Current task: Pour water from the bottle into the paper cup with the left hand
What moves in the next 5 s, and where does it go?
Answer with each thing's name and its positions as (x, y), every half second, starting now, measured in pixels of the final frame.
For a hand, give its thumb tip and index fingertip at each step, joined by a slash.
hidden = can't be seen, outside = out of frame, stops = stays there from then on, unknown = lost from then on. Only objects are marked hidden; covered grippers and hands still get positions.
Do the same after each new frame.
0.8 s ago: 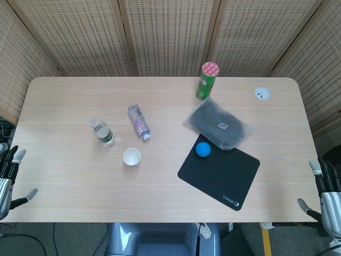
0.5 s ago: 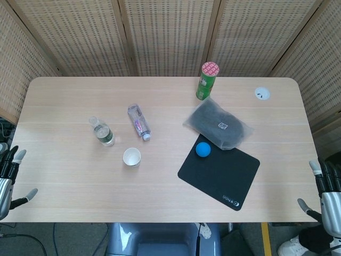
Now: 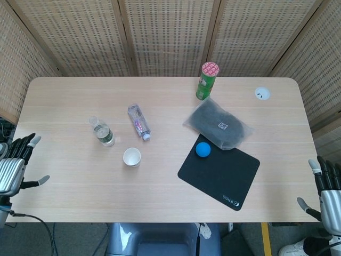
clear water bottle with dark green label: (102, 132) (102, 132) (102, 132) (104, 132) (105, 132) (98, 127) (85, 136) (91, 142) (98, 145) (102, 145) (97, 142)
left robot hand: (48, 177)/(40, 137) (75, 150)/(69, 114) (100, 144)/(94, 112) (112, 140)/(104, 110) (115, 138)/(111, 117) (107, 133)/(106, 122) (90, 145)/(91, 127) (91, 152)/(96, 132) (97, 154)/(104, 135) (101, 155)/(110, 137) (97, 153)/(108, 135)
right robot hand: (298, 198)/(310, 161) (299, 194)/(312, 156) (302, 192)/(314, 155) (305, 190)/(319, 153) (306, 189)/(319, 151) (305, 190)/(319, 152) (305, 191)/(319, 153) (306, 192)/(322, 154) stops

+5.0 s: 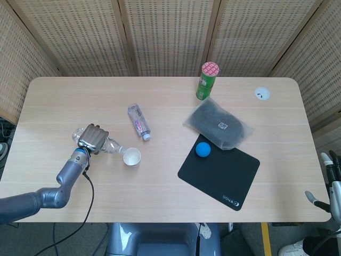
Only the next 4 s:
clear water bottle with dark green label: (97, 142) (96, 141) (99, 142) (104, 138) (104, 130) (106, 128) (110, 132) (113, 134) (113, 134)
left robot hand: (97, 153)/(108, 135) (96, 152)/(108, 134) (100, 153)/(110, 135) (106, 148)/(110, 129) (111, 137)/(111, 123) (116, 132)/(114, 122) (120, 135)/(117, 122) (123, 139)/(118, 119) (123, 141)/(111, 113)

